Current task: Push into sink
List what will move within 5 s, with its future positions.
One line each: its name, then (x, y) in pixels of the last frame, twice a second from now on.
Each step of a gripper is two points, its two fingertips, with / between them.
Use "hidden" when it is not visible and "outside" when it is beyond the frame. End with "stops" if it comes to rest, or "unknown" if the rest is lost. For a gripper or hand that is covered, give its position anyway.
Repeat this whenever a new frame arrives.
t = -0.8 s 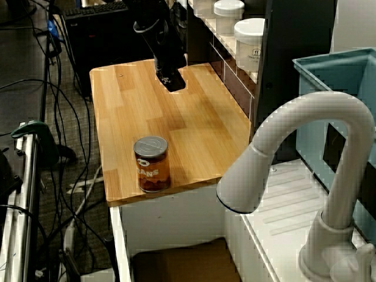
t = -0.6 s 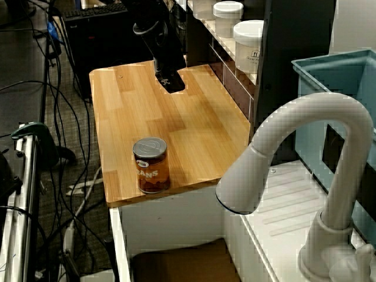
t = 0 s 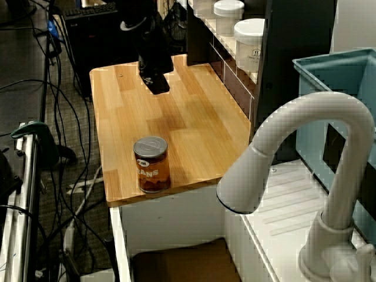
orange can of beans: (152, 164) (152, 164) (152, 164) (152, 164) (152, 164) (152, 164) (161, 167) (187, 215) (213, 265) (218, 264) (221, 263)
black robot gripper: (162, 92)/(167, 70) (139, 113)/(148, 89) (136, 130)/(147, 104) (130, 138)/(143, 111) (126, 146)/(142, 119) (128, 160)/(145, 133) (139, 173)/(157, 145) (162, 186)/(182, 160) (175, 200)/(198, 176) (175, 192)/(197, 168) (175, 188)/(196, 164)

